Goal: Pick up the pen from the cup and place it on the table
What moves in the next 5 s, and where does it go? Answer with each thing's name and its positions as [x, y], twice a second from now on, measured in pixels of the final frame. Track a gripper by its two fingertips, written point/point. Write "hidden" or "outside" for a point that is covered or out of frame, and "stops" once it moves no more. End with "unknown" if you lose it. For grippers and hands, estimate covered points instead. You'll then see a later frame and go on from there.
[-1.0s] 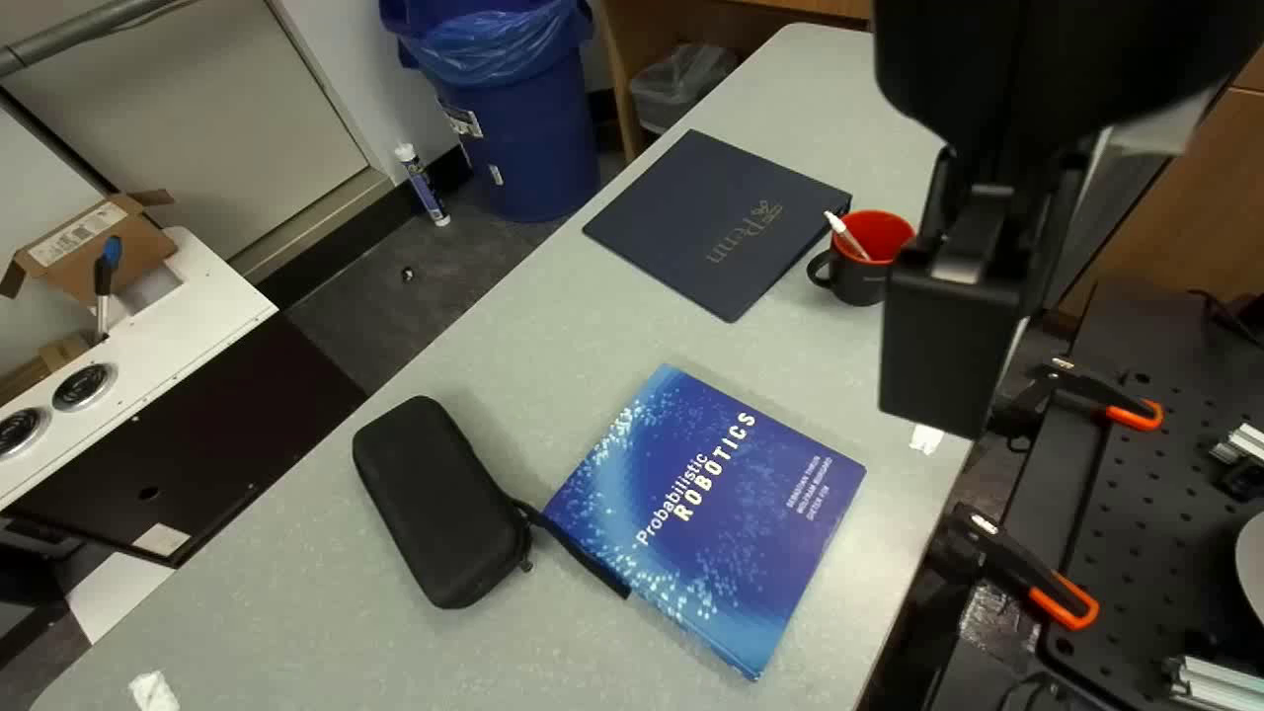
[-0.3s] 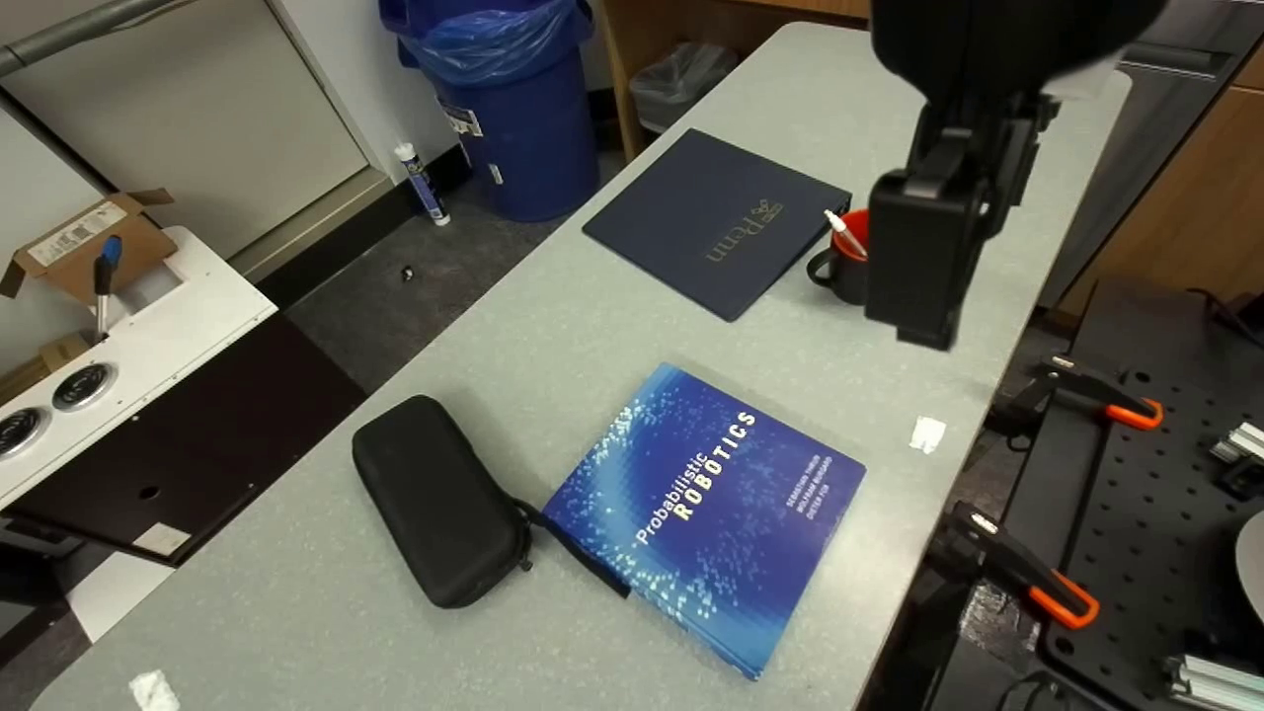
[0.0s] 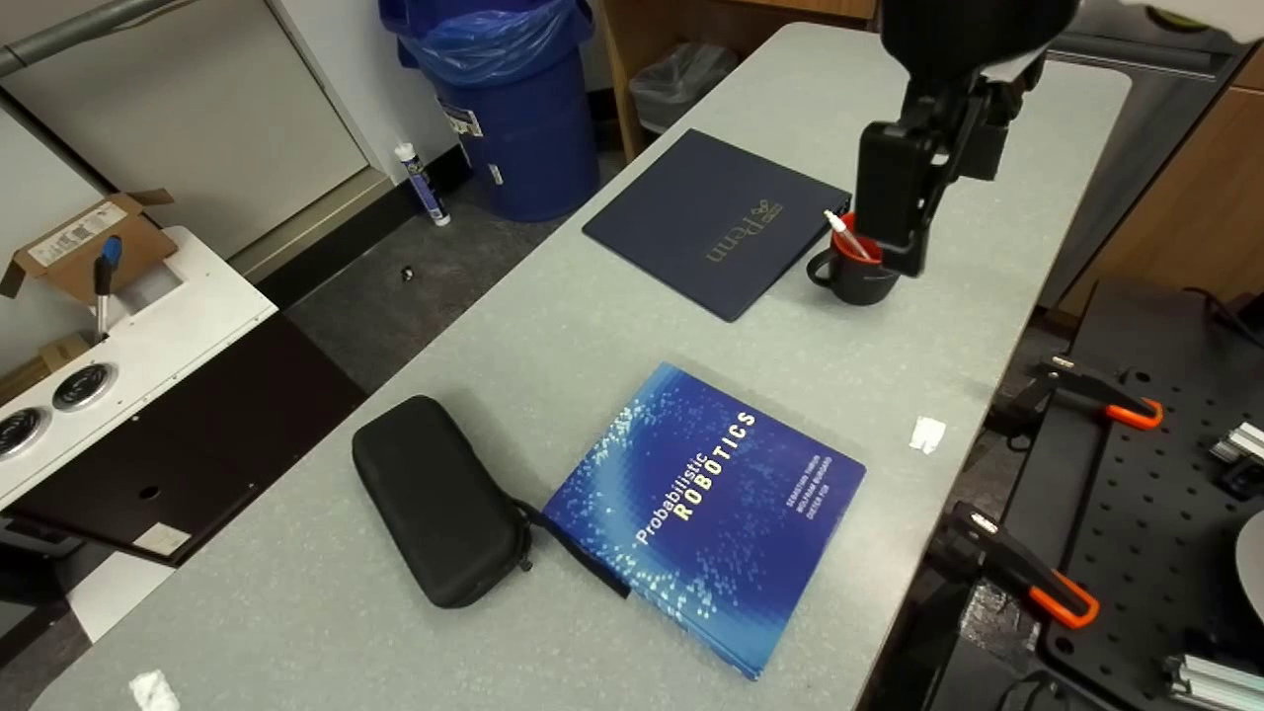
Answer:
white pen: [857, 249] [857, 249] [857, 249] [857, 249] [857, 249] [857, 249] [857, 249] [860, 247] [864, 245] [869, 239] [879, 222]
gripper: [973, 170]/[902, 259] [990, 172]/[917, 246] [939, 165]/[882, 235] [874, 193]/[823, 242] [868, 200]/[817, 247] [851, 196]/[801, 242] [850, 196]/[803, 242] [848, 202]/[814, 236] [834, 217]/[827, 223] [840, 188]/[833, 194] [851, 164]/[843, 171]

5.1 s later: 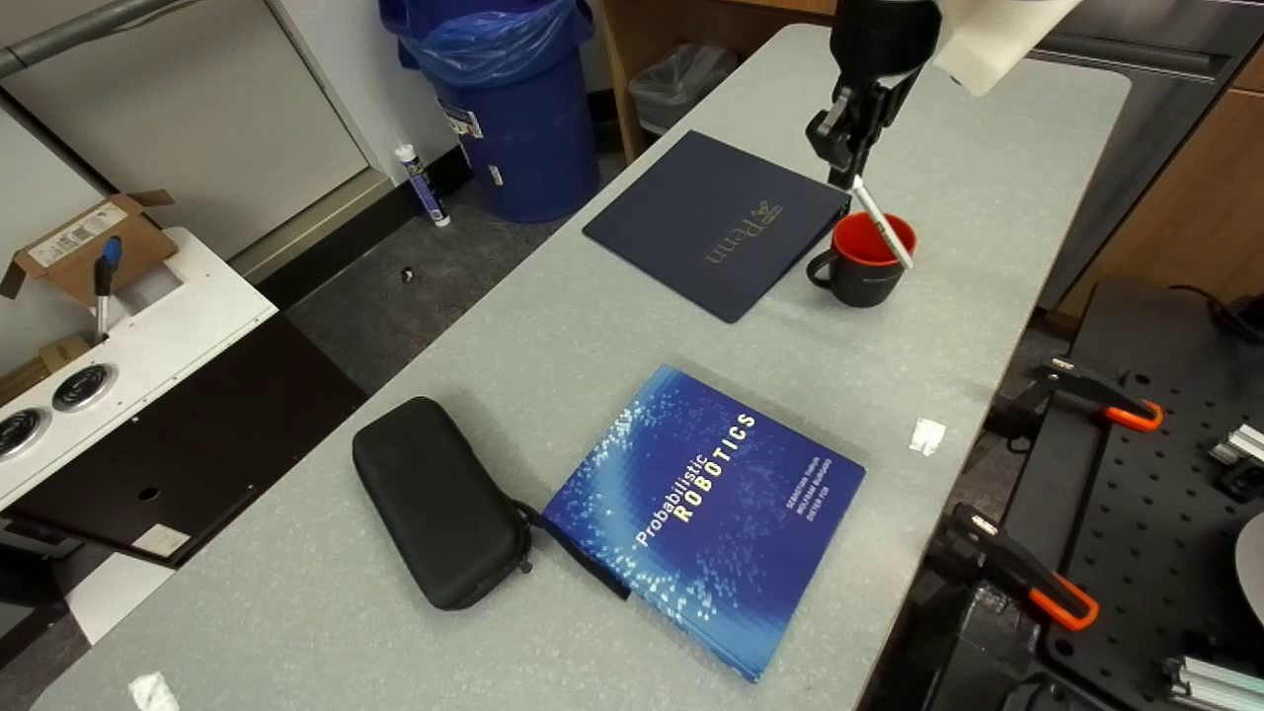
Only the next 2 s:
white pen: [881, 219] [831, 343] [806, 373] [800, 365] [804, 359]
gripper: [847, 173]/[840, 180] [790, 305]/[784, 313] [764, 338]/[756, 350] [756, 304]/[723, 349] [757, 289]/[715, 344]

